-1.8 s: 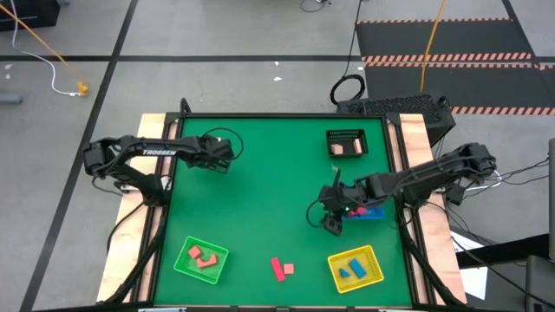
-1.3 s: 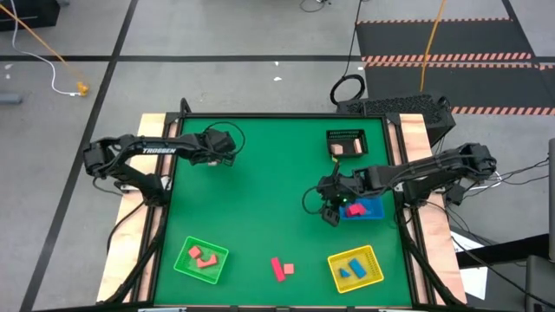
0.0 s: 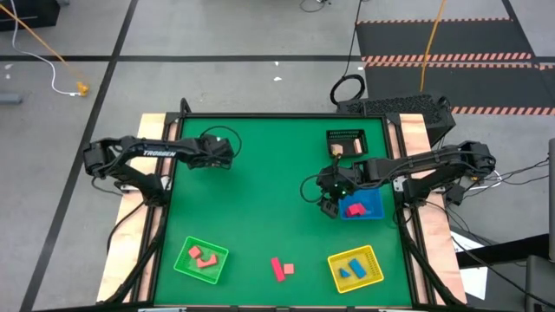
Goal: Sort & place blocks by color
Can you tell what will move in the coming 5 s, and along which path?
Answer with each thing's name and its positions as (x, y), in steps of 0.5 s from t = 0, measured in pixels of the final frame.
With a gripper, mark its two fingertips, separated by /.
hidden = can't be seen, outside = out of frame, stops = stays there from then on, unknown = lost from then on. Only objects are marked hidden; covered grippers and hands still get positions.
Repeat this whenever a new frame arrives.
long natural wood block: (214, 155) hidden (214, 149) (224, 145) (237, 145) (261, 160) (264, 170) (265, 172) (265, 172) (275, 166) (302, 150)
robot's left gripper: (207, 155)/(217, 157) (209, 156)/(219, 159) (209, 160)/(217, 162) (210, 159)/(216, 160) (233, 152)/(238, 155) (255, 166)/(259, 171) (258, 174)/(260, 180) (259, 176)/(261, 183) (258, 173)/(260, 179) (255, 166)/(262, 179) (245, 158)/(253, 168)
robot's right gripper: (317, 205)/(321, 193) (317, 205)/(321, 193) (317, 205)/(321, 193) (316, 204)/(321, 193) (299, 181)/(305, 177) (287, 167)/(291, 167) (277, 165)/(280, 166) (269, 165)/(272, 165) (268, 166)/(270, 166) (274, 161)/(274, 161) (302, 145)/(303, 145)

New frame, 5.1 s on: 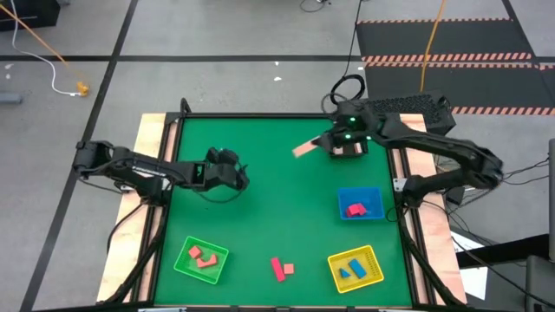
long natural wood block: (308, 146) (344, 141) hidden (345, 147) (345, 147) (346, 147) (346, 147) (346, 147) hidden hidden hidden
small blue block: hidden hidden hidden hidden hidden hidden hidden hidden (258, 163) (262, 168) (267, 175)
robot's left gripper: (239, 156)/(248, 165) (224, 146)/(236, 152) (223, 146)/(235, 151) (222, 148)/(233, 151) (217, 152)/(228, 153) (220, 150)/(231, 151) (225, 151)/(236, 151) (228, 152)/(235, 153) (255, 158)/(260, 161) (271, 172)/(274, 179) (277, 179)/(279, 188)
robot's right gripper: (310, 142)/(312, 142) (343, 134)/(345, 133) (349, 133)/(352, 131) (346, 139)/(356, 132) (343, 139)/(355, 131) (337, 141)/(349, 133) (337, 140)/(349, 132) (335, 139)/(347, 131) (316, 148)/(325, 142) (296, 176)/(301, 168) (274, 189)/(278, 180)

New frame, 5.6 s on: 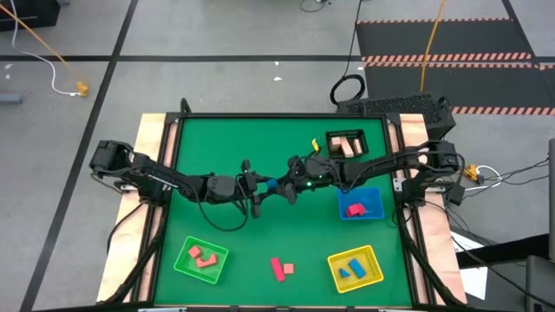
small blue block: (272, 184) (274, 183) (283, 184) (310, 190) hidden hidden hidden hidden (336, 267) stops
robot's left gripper: (276, 180)/(278, 189) (276, 179)/(278, 190) (275, 178)/(278, 189) (273, 178)/(276, 188) (270, 180)/(273, 189) (269, 204)/(269, 215) (264, 233)/(260, 243) (272, 250)/(267, 260) (279, 257)/(272, 266) (280, 260)/(273, 268) (274, 260)/(269, 266)
robot's right gripper: (268, 190)/(270, 185) (268, 188)/(269, 186) (277, 182)/(278, 179) (309, 206)/(311, 203) (340, 263)/(342, 261) (343, 273)/(351, 268) (333, 277)/(342, 271) (329, 275)/(336, 267) (324, 268)/(329, 259) (320, 262)/(325, 252) (320, 262)/(325, 252)

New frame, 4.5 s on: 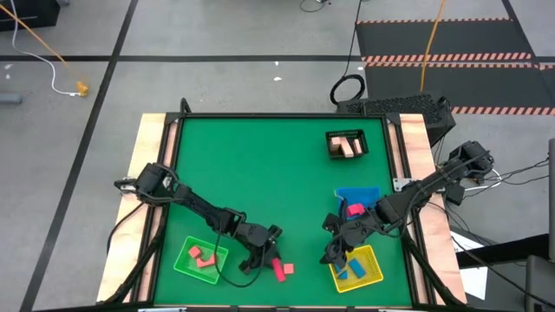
long red block: (277, 269) (278, 270) (277, 275) (277, 275) (277, 275) (277, 275) (277, 275) (277, 274) (276, 271) (278, 258) (281, 240)
robot's left gripper: (280, 260)/(273, 268) (274, 260)/(269, 266) (272, 261)/(269, 266) (277, 254)/(277, 259) (283, 259)/(284, 265) (275, 257)/(278, 262) (273, 266)/(282, 279) (277, 262)/(287, 278) (275, 260)/(279, 270) (277, 260)/(279, 266) (283, 235)/(285, 241)

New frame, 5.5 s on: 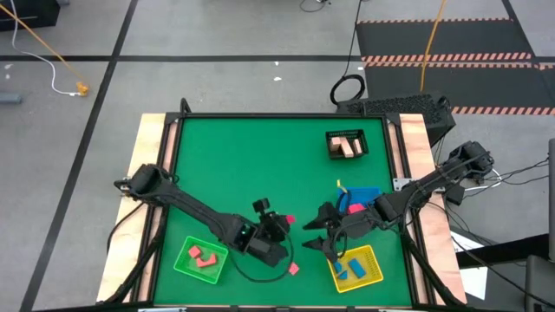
long red block: (284, 223) (280, 222) (277, 223) (276, 224) (278, 220) (281, 218) (292, 217) (320, 212) (348, 208) stops
robot's left gripper: (287, 217)/(289, 223) (284, 218)/(286, 225) (280, 213)/(283, 220) (279, 217)/(282, 224) (281, 214)/(284, 221) (284, 212)/(286, 219) (283, 210)/(288, 223) (282, 202)/(290, 219) (281, 202)/(289, 218) (281, 201)/(289, 217) (284, 211)/(290, 228)
robot's right gripper: (303, 244)/(304, 229) (295, 235)/(295, 221) (294, 232)/(296, 221) (286, 215)/(292, 208) (278, 217)/(281, 211) (279, 215)/(279, 214) (290, 210)/(291, 209) (336, 196)/(337, 195) (355, 200)/(358, 198) (355, 209)/(365, 203) (344, 210)/(351, 204)

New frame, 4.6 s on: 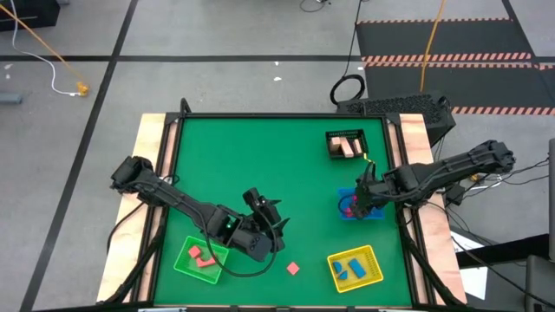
salmon pink cube: (293, 269) (293, 269) (293, 269) (293, 269) (293, 269) (293, 267) (292, 262) (288, 255) (278, 250) (240, 253) (203, 257)
robot's left gripper: (281, 201)/(290, 217) (285, 215)/(289, 232) (291, 225)/(290, 242) (291, 239)/(288, 256) (292, 256)/(286, 272) (296, 261)/(290, 276) (297, 259)/(293, 269) (298, 263)/(296, 270) (279, 244)/(278, 252) (220, 241)/(220, 251) (203, 254)/(204, 263)
robot's right gripper: (356, 210)/(366, 203) (336, 211)/(342, 205) (325, 209)/(323, 200) stops

